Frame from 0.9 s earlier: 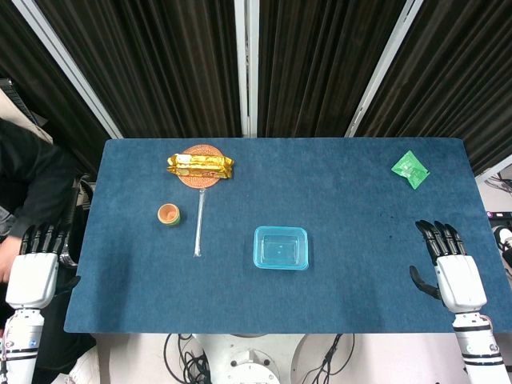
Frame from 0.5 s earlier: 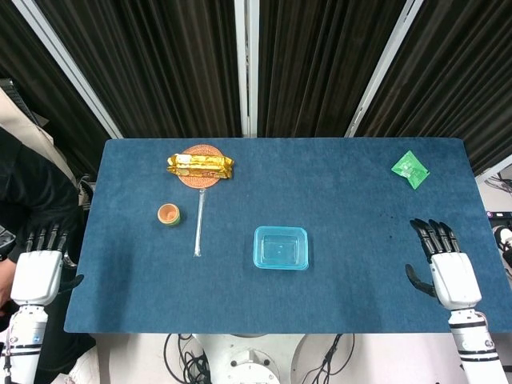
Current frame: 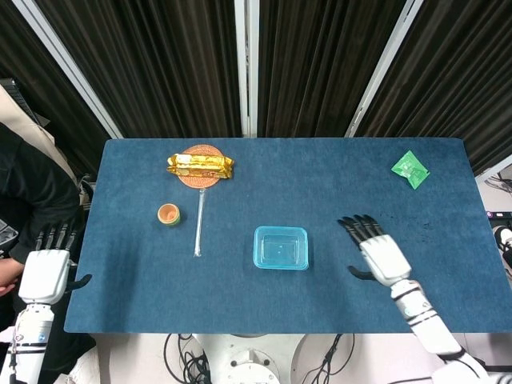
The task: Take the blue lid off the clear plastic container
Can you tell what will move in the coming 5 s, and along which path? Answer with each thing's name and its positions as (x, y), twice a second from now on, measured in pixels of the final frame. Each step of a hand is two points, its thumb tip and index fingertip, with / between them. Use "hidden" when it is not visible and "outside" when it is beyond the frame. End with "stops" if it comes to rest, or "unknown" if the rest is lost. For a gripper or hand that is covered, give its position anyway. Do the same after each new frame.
blue plastic lid: (281, 248) (281, 248) (260, 245) (251, 243) (251, 243) (253, 243) (256, 241) stops
clear plastic container: (281, 248) (281, 248) (260, 245) (251, 243) (251, 243) (253, 243) (256, 241) stops
left robot hand: (91, 275)/(77, 224) (98, 274)/(94, 222) (118, 269)/(120, 216) (175, 267)/(191, 215) (222, 263)/(247, 214) (235, 266)/(258, 217) (243, 265)/(263, 222) (246, 264)/(264, 226) (246, 264)/(264, 224) (246, 265)/(267, 218) (246, 265)/(268, 216)
right robot hand: (349, 266)/(338, 220) (314, 256)/(298, 210) (289, 253)/(267, 209) (308, 252)/(289, 205) (345, 266)/(332, 214) (336, 268)/(321, 220) (318, 266)/(302, 222) (289, 265)/(271, 225) (281, 264)/(262, 226) stops

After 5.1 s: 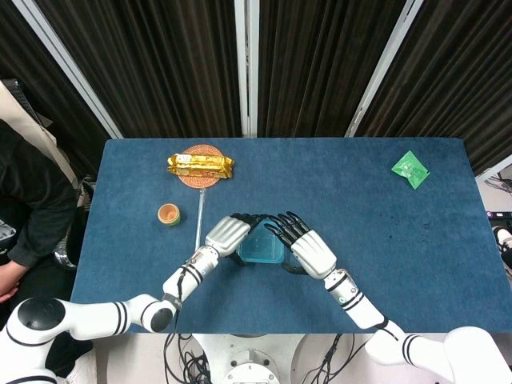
blue plastic lid: (258, 241) (258, 241) (258, 239) (258, 237) (258, 237) (259, 238) (260, 238) (267, 239) (291, 221) (319, 204) (331, 202)
clear plastic container: (258, 242) (258, 242) (258, 241) (258, 240) (258, 241) (259, 241) (260, 243) (266, 246) stops
left robot hand: (246, 265)/(268, 216) (246, 265)/(268, 215) (245, 264)/(267, 215) (244, 263)/(266, 214) (245, 264)/(267, 215) (246, 265)/(269, 215) (243, 266)/(267, 216) (230, 261)/(253, 210) (206, 245)/(218, 193) (172, 236)/(173, 182) (152, 237)/(147, 182)
right robot hand: (282, 263)/(264, 226) (279, 264)/(262, 226) (277, 261)/(260, 223) (276, 260)/(260, 221) (275, 258)/(261, 220) (275, 253)/(267, 239) (280, 255)/(273, 247) (285, 251)/(281, 245) (310, 230)/(306, 223) (331, 208)/(329, 202) (336, 202)/(338, 197)

